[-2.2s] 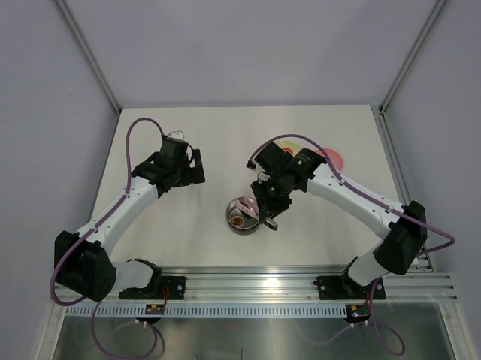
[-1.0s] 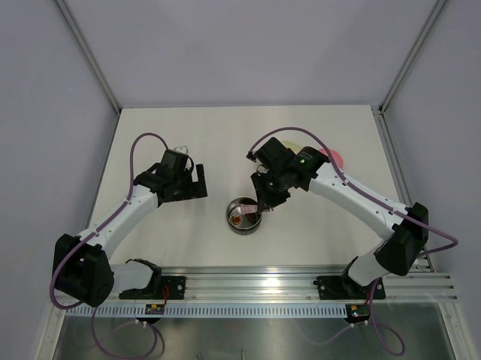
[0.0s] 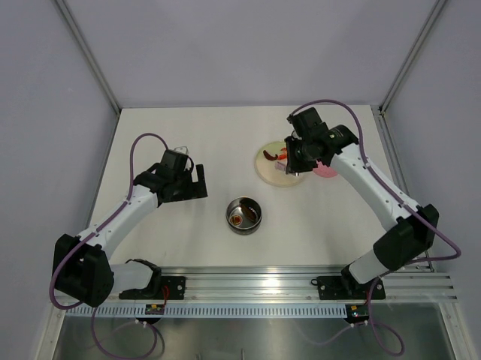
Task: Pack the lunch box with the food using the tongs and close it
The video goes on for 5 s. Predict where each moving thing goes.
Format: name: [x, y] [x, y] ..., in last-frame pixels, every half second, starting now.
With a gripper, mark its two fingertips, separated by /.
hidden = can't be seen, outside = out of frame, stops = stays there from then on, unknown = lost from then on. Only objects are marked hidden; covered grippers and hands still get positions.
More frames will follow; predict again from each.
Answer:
pink-tipped metal tongs: [286, 169] [274, 154] [274, 152] [275, 150] [277, 152] [277, 158] [272, 151] [266, 144] stops
round steel lunch box: [243, 215] [243, 215] [243, 215] [246, 213] [256, 200] stops
brown oblong meat piece: [249, 212] [249, 212] [249, 212] [250, 210] [259, 199] stops
small orange-topped sushi roll: [236, 220] [236, 220] [236, 220] [238, 217] [248, 205] stops
robot's left gripper: [181, 197]/[206, 193] [203, 215]/[225, 213] [215, 233]/[216, 233] [236, 236]/[236, 236] [246, 216]/[246, 216] [236, 210]/[236, 210] [234, 207]/[234, 207] [230, 206]/[230, 206] stops
robot's right gripper: [289, 172]/[292, 171] [276, 156]/[279, 156] [275, 154]/[278, 153] [278, 151]/[281, 150] [280, 153]/[287, 151] [276, 151]/[283, 149] [272, 144]/[277, 143] [268, 134]/[274, 132] [267, 139]/[272, 137] [266, 137]/[272, 134] [268, 135]/[272, 134]

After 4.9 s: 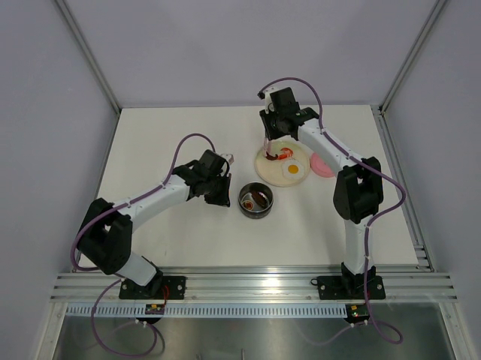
pink-tipped metal tongs: [268, 146] [268, 146] [270, 147] [271, 148] [271, 151] [264, 165] [257, 178] [254, 183] [251, 187] stops
dark red curved octopus tentacle: [271, 156] [271, 156] [272, 155] [273, 156] [272, 159] [263, 172] [255, 184] [254, 189] [253, 193] stops
robot's right gripper: [268, 136]/[272, 134] [268, 135]/[273, 133] [268, 139]/[276, 136] [268, 138]/[274, 136] [270, 139]/[274, 137] [270, 136]/[275, 135] [258, 167]/[263, 165] [250, 180]/[256, 177] [252, 178]/[255, 177] [249, 173]/[259, 168] [248, 178]/[256, 174]

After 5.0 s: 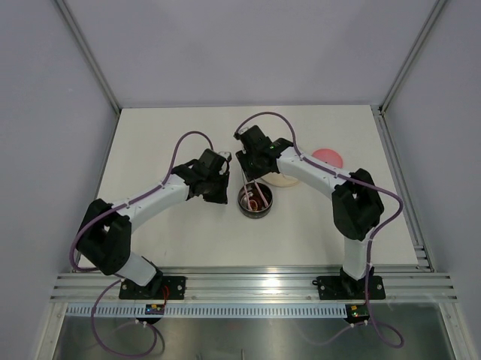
pink-tipped metal tongs: [251, 187] [251, 187] [250, 185] [236, 163] [223, 167] [220, 169] stops
robot's left gripper: [227, 201]/[227, 201] [224, 200]/[224, 200] [224, 200]/[224, 200] [221, 192]/[221, 192] [220, 185]/[220, 185] [216, 183]/[216, 183] [216, 183]/[216, 183] [216, 183]/[216, 183] [217, 184]/[217, 184] [220, 188]/[220, 188] [221, 187]/[221, 187]
robot's right gripper: [248, 178]/[256, 174] [248, 174]/[252, 172] [248, 169]/[248, 169] [238, 146]/[238, 146] [215, 142]/[226, 139] [255, 136]/[269, 134] [328, 157]/[340, 167] [330, 166]/[337, 172] [328, 164]/[334, 170] stops

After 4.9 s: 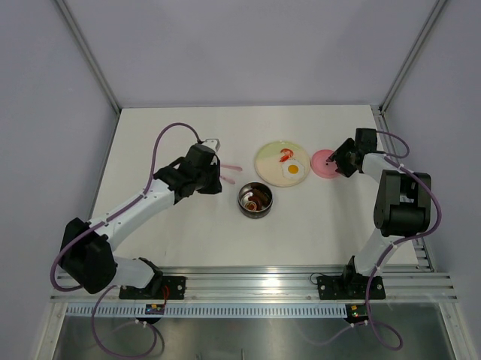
round pink lid: [327, 164] [328, 165] [326, 166] [327, 167] [302, 166] [280, 171] [271, 176] [263, 177] [248, 170] [249, 173] [251, 179]
robot's left gripper: [221, 187]/[221, 187] [221, 187]/[221, 187] [221, 187]/[221, 187] [220, 184]/[221, 184] [211, 164]/[233, 164] [236, 173]/[250, 170] [243, 171]/[254, 168] [251, 179]/[255, 178] [239, 171]/[243, 171] [236, 171]/[241, 174] [242, 181]/[246, 184]
robot's right gripper: [328, 160]/[337, 169] [332, 162]/[342, 171] [334, 171]/[345, 180] [340, 177]/[340, 177] [332, 161]/[332, 161] [295, 176]/[295, 176] [287, 180]/[287, 180] [279, 180]/[279, 180] [273, 175]/[289, 178] [322, 160]/[341, 170] [325, 165]/[344, 176]

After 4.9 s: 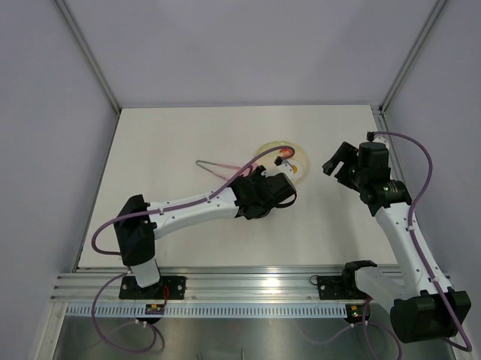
round steel lunch box: [256, 200] hidden [253, 199] [253, 199] hidden [253, 199] [250, 199] [247, 199] stops
round pink lid: [252, 177] [252, 187] [254, 193] [254, 195] hidden hidden [251, 193] [247, 193] stops
robot's left gripper: [242, 180]/[245, 184] [251, 191]/[254, 194] [252, 194]/[255, 198] [248, 194]/[261, 211] [243, 192]/[261, 211] [239, 185]/[260, 201] [214, 182]/[214, 182] [220, 199]/[220, 199] [224, 178]/[224, 178] [229, 190]/[229, 190] [226, 189]/[226, 189]
robot's right gripper: [325, 165]/[344, 176] [324, 169]/[343, 179] [323, 168]/[342, 178] [322, 168]/[341, 179] [309, 180]/[319, 186] [290, 198]/[290, 198] [273, 195]/[273, 195] [269, 194]/[269, 194] [263, 172]/[263, 172] [263, 190]/[263, 190] [241, 191]/[241, 191]

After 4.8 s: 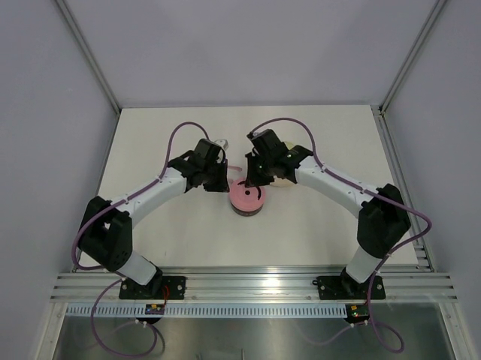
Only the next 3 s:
robot's left gripper: [229, 190]/[229, 190] [217, 183]/[217, 183] [214, 186]/[214, 186] [214, 186]/[214, 186] [213, 184]/[213, 184] [208, 175]/[208, 175] [197, 167]/[220, 166]
robot's right gripper: [247, 185]/[247, 185] [237, 198]/[237, 198] [239, 184]/[239, 184] [243, 188]/[243, 188] [244, 180]/[244, 180] [242, 168]/[264, 165] [290, 155]/[319, 160]

